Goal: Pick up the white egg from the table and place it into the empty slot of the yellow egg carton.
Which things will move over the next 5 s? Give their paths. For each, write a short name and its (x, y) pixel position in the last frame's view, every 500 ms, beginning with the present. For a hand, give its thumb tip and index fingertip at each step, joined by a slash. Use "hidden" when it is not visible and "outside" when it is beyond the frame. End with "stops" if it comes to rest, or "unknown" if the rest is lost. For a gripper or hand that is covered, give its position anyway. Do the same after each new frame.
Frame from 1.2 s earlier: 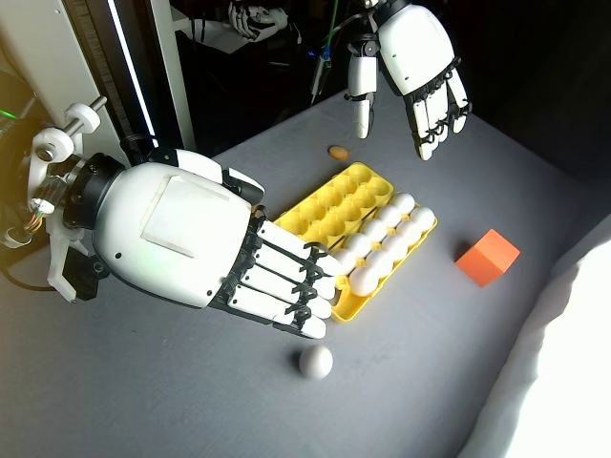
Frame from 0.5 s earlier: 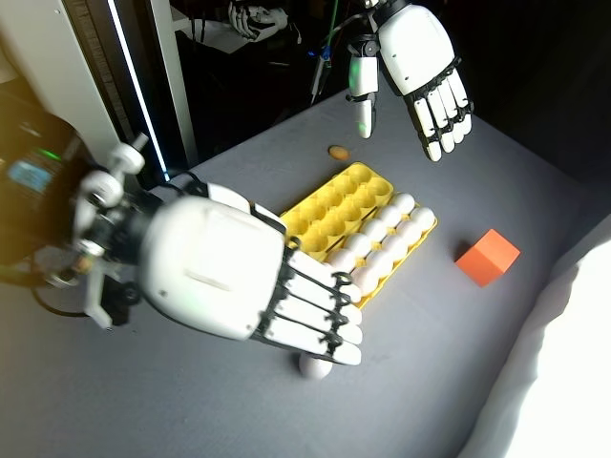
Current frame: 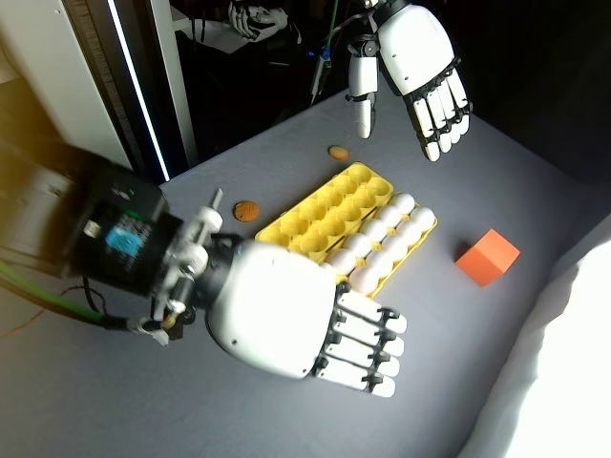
left robot hand: (323, 284)/(404, 325) (315, 318)/(394, 353) (308, 340)/(381, 372) (304, 352)/(366, 377) (302, 357)/(344, 367) (307, 353)/(340, 357) (322, 330)/(354, 333) (335, 301)/(367, 302) (336, 286)/(368, 285) (333, 285)/(369, 282) (331, 284)/(376, 278)

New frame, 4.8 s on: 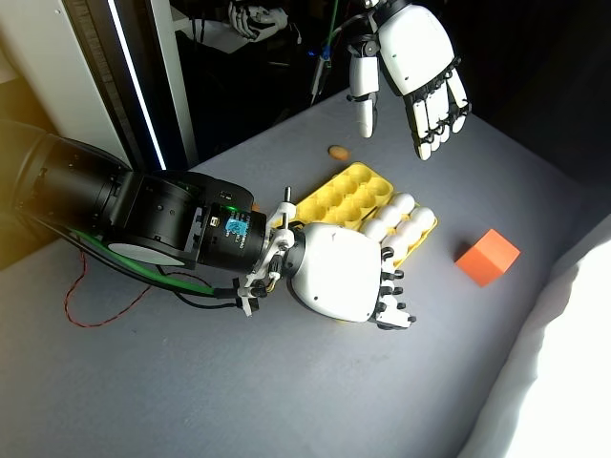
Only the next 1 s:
left robot hand: (332, 284)/(376, 279) (329, 284)/(377, 277) (330, 274)/(396, 280)

